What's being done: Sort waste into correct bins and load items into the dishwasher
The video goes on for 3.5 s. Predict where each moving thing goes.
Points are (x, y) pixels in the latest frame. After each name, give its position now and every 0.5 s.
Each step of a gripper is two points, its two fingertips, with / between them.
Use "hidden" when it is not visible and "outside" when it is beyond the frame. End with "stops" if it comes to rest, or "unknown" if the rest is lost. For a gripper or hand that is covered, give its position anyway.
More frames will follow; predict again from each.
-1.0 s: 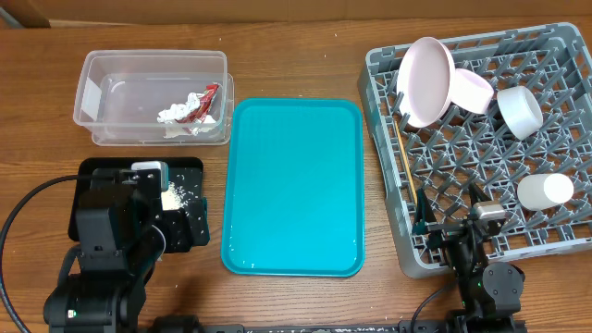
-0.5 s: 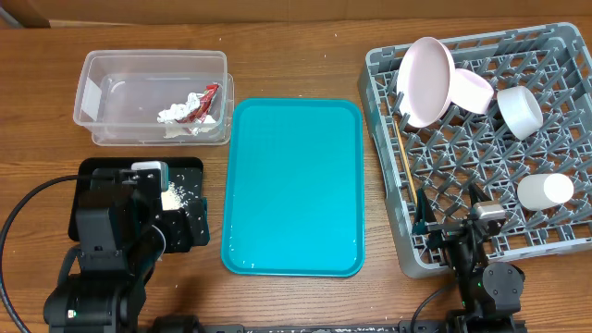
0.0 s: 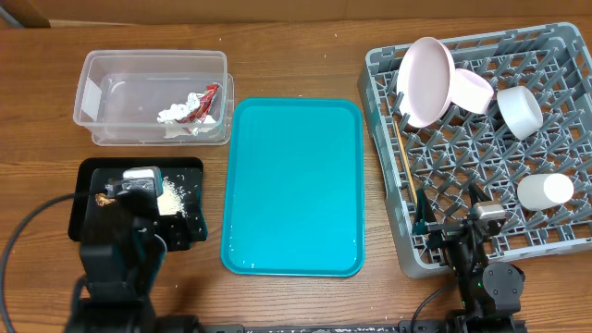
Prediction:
robot's left gripper: (142, 196)/(197, 191) (150, 179)/(203, 179) (162, 196)/(211, 196) stops

